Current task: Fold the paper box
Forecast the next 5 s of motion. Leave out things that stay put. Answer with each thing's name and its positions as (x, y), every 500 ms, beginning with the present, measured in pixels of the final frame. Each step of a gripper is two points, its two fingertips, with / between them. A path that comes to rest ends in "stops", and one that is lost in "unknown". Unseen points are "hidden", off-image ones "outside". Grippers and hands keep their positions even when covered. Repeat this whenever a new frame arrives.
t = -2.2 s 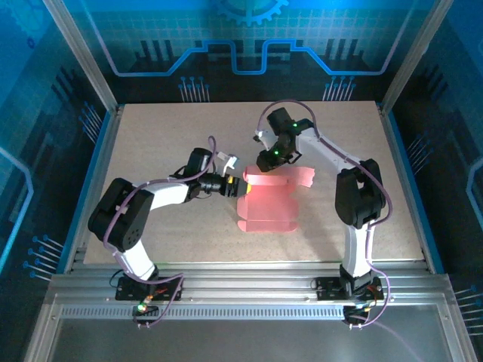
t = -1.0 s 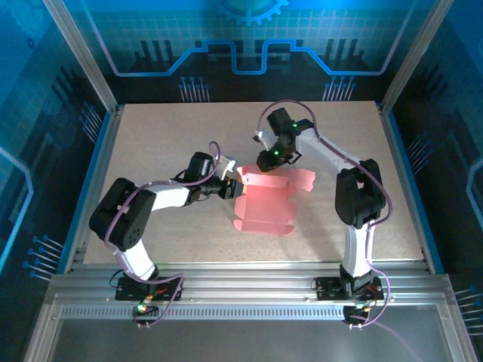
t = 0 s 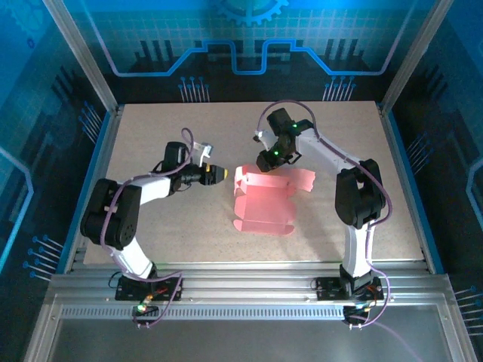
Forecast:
pink paper box: (269, 198) (269, 198) (269, 199) (269, 199) (269, 200) (269, 200) (269, 201) (267, 201) (261, 206) stops
robot's left gripper: (218, 170)/(226, 173) (234, 174)/(243, 178) (241, 178)/(246, 181) (246, 185)/(250, 187) (245, 185)/(252, 189) (245, 185)/(252, 190) (245, 185)/(251, 189) (245, 183)/(251, 186) (248, 183)/(250, 184) stops
robot's right gripper: (261, 169)/(267, 166) (261, 169)/(267, 166) (261, 169)/(267, 166) (261, 169)/(267, 166) (261, 170)/(269, 166) (260, 172)/(268, 169) (258, 173)/(266, 171) (257, 172)/(265, 170) (257, 176)/(263, 175) stops

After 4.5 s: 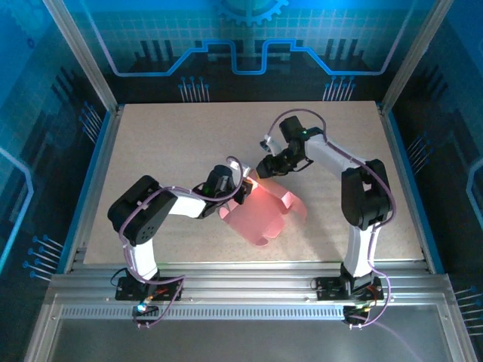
pink paper box: (260, 207) (262, 207) (264, 207) (257, 210) (255, 211) (255, 212) (253, 212) (251, 207) (248, 201) (249, 205) (249, 207)
robot's left gripper: (250, 184)/(251, 185) (251, 184)/(251, 184) (252, 184)/(253, 184) (252, 184)/(252, 184) (253, 185)/(254, 186) (251, 184)/(252, 185) (247, 186)/(248, 186) (239, 187)/(241, 188) (239, 178)/(240, 179) (230, 180)/(240, 186) (231, 177)/(246, 186)
robot's right gripper: (257, 177)/(264, 177) (257, 176)/(263, 175) (256, 177)/(266, 176) (255, 178)/(263, 179) (253, 181)/(261, 183) (251, 181)/(257, 183) (247, 180)/(257, 182) (249, 173)/(262, 176) (271, 157)/(286, 161) (272, 159)/(287, 162) (266, 163)/(281, 164)

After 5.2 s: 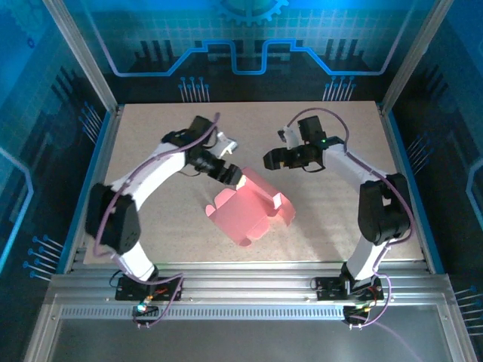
robot's left gripper: (222, 172)/(239, 180) (197, 179)/(216, 186) (197, 175)/(216, 183) (199, 176)/(218, 185) (200, 177)/(219, 185) (201, 178)/(219, 186) (201, 179)/(220, 187) (206, 179)/(225, 188) (225, 178)/(241, 191) (211, 177)/(229, 186) (210, 177)/(229, 186)
robot's right gripper: (264, 164)/(279, 162) (230, 173)/(247, 161) (235, 179)/(249, 169) (234, 180)/(249, 171) (236, 180)/(246, 173) (237, 179)/(248, 172) (237, 177)/(245, 171) (230, 180)/(246, 169) (244, 160)/(260, 155) (245, 166)/(260, 161) (244, 168)/(258, 162)

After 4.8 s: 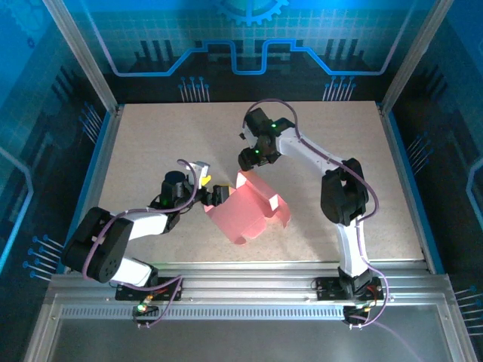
robot's left gripper: (210, 177)/(229, 186) (210, 178)/(229, 187) (209, 179)/(228, 187) (209, 178)/(227, 187) (207, 179)/(226, 187) (205, 178)/(224, 187) (205, 178)/(224, 187) (210, 174)/(228, 188) (233, 157)/(245, 181) (240, 170)/(247, 184) (237, 177)/(242, 182)
robot's right gripper: (245, 168)/(259, 162) (242, 168)/(258, 161) (229, 175)/(247, 164) (233, 181)/(247, 171) (236, 182)/(244, 175) (235, 184)/(247, 174) (236, 185)/(247, 175) (237, 169)/(257, 157) (268, 175)/(290, 170) (270, 169)/(291, 166) (271, 168)/(292, 165)

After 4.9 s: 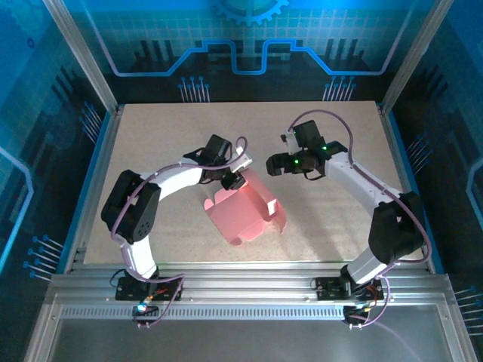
pink paper box: (244, 207) (249, 196) (253, 185) (251, 167) (250, 155) (250, 154) (258, 151) (263, 150) (266, 150) (269, 148) (270, 144)
robot's left gripper: (237, 175)/(243, 182) (236, 177)/(238, 178) (229, 171)/(229, 171) (228, 165)/(228, 165) (227, 160)/(228, 160) (227, 161)/(227, 160) (217, 178)/(228, 168) (211, 157)/(231, 154) (200, 160)/(222, 157) (206, 158)/(227, 155) (206, 157)/(227, 154)
robot's right gripper: (271, 168)/(292, 165) (272, 169)/(294, 166) (279, 157)/(303, 155) (275, 157)/(294, 160) (266, 154)/(279, 155) (268, 152)/(269, 152) (276, 148)/(276, 148) (280, 161)/(280, 161) (272, 160)/(287, 161) (281, 159)/(288, 159) (278, 151)/(296, 151)

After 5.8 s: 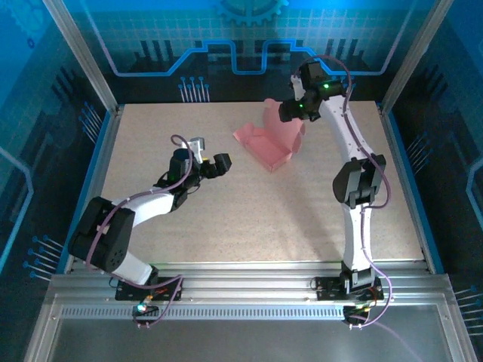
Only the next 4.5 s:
pink paper box: (273, 137) (273, 137) (267, 140) (258, 143) (250, 136) (247, 129) (246, 134) (246, 134) stops
robot's left gripper: (208, 160)/(228, 157) (210, 161)/(229, 158) (209, 163)/(229, 159) (215, 160)/(234, 153) (225, 153)/(235, 146) (227, 153)/(234, 148) (229, 151)/(235, 147) (232, 148)/(236, 145) (226, 151)/(236, 144) (226, 149)/(231, 146)
robot's right gripper: (284, 117)/(303, 114) (277, 111)/(292, 105) (281, 117)/(282, 117) (274, 122)/(275, 121) (266, 135)/(267, 134) (266, 130)/(266, 130) (263, 133)/(264, 133) stops

